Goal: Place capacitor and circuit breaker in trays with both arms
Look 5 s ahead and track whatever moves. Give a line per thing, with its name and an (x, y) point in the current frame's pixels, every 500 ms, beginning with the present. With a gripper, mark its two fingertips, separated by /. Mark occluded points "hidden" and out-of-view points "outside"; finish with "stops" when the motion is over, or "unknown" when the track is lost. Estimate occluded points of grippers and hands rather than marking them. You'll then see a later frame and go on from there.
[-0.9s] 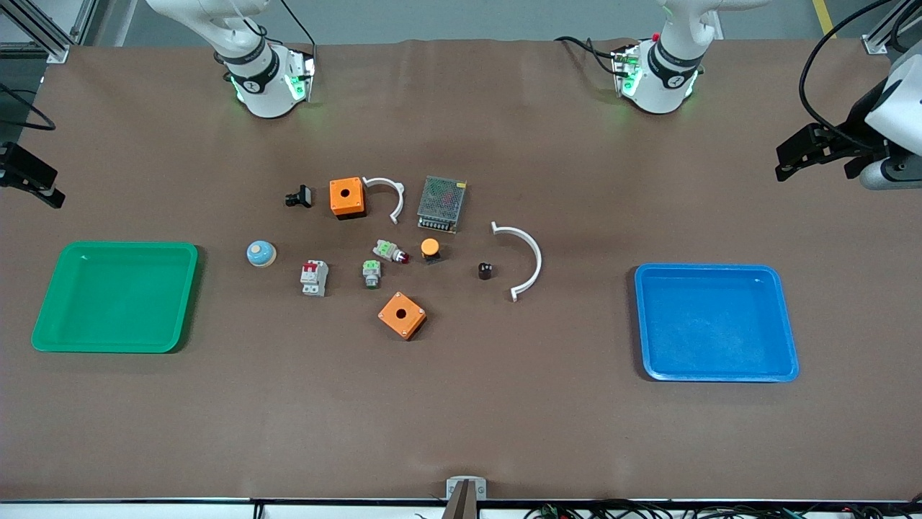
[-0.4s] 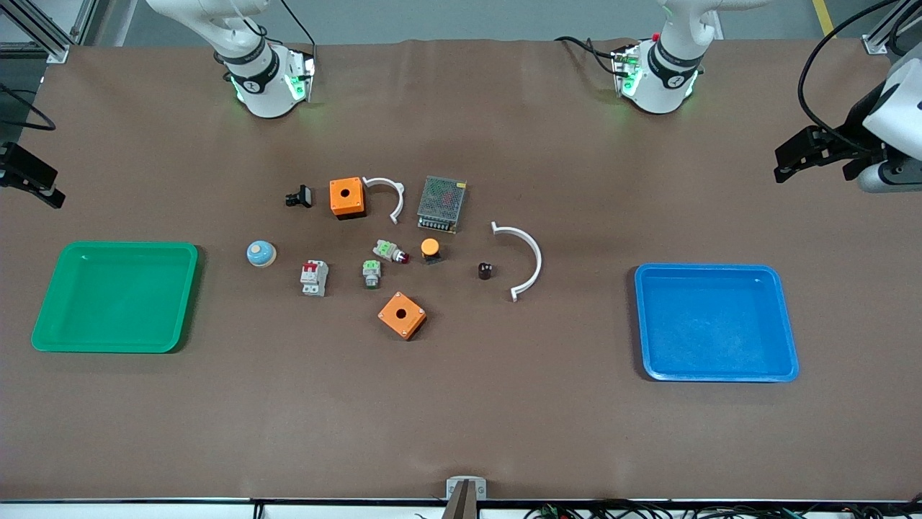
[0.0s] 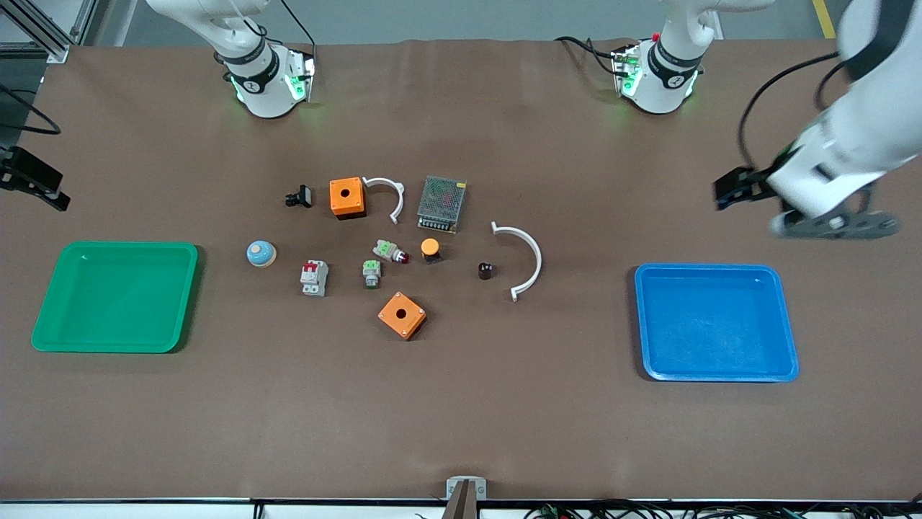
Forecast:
small black capacitor: (486, 270) (486, 270) (486, 270) hidden hidden hidden hidden (567, 321) (633, 330) (674, 329) (720, 317)
white circuit breaker with red switch: (314, 277) (314, 277) (314, 277) (314, 277) (314, 277) (314, 277) (314, 277) (314, 277) (306, 278) (287, 282) (158, 272)
robot's left gripper: (714, 208)/(772, 209) (590, 253)/(640, 247) (516, 273)/(556, 259) (479, 278)/(510, 260) (473, 276)/(494, 262) (478, 275)/(490, 267) (495, 295)/(505, 286) (576, 323)/(586, 312) (635, 329)/(646, 320) (675, 328)/(688, 320) (720, 318)/(734, 313)
robot's right gripper: (0, 207)/(67, 207) (106, 237)/(164, 230) (173, 272)/(224, 262) (213, 277)/(261, 270) (263, 280)/(305, 278) (275, 284)/(314, 283) (283, 282)/(320, 282) (290, 275)/(323, 276) (301, 278)/(318, 278) (285, 282)/(300, 283) (133, 272)/(152, 274)

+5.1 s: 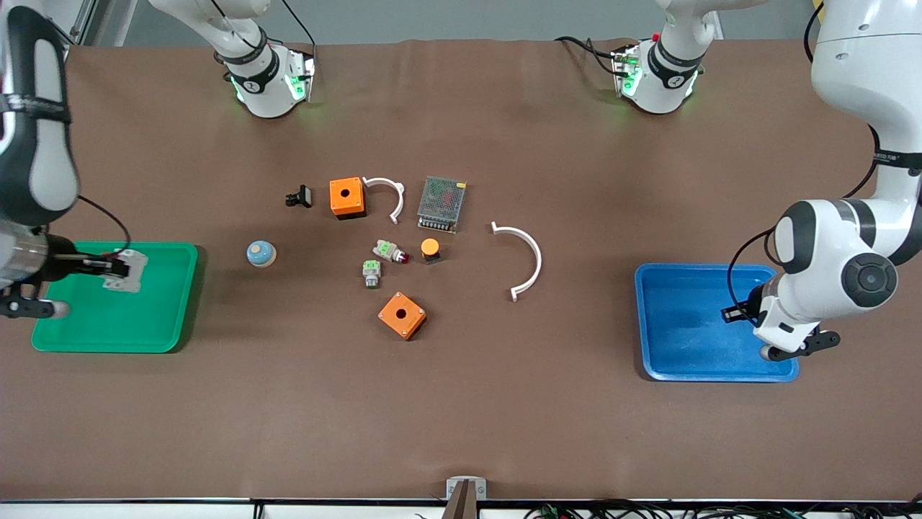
small black capacitor: (730, 314) (738, 316) (745, 318) stops
white circuit breaker with red switch: (124, 270) (120, 278) (117, 287) (114, 296) stops
robot's left gripper: (727, 315)/(741, 311) (754, 311)/(768, 310) (751, 319)/(765, 319) (746, 324)/(778, 323) (780, 335)/(828, 334) (819, 303)/(878, 303) (822, 242)/(888, 244) (793, 180)/(858, 184) (770, 174)/(832, 177) (769, 179)/(831, 182) (769, 184)/(831, 186)
robot's right gripper: (108, 270)/(127, 271) (83, 280)/(100, 281) (88, 290)/(104, 291) (96, 295)/(112, 296) (89, 295)/(117, 297) (66, 278)/(109, 277) (102, 256)/(147, 256) (112, 233)/(159, 234) (57, 217)/(112, 219) (23, 216)/(83, 218) (20, 216)/(79, 218)

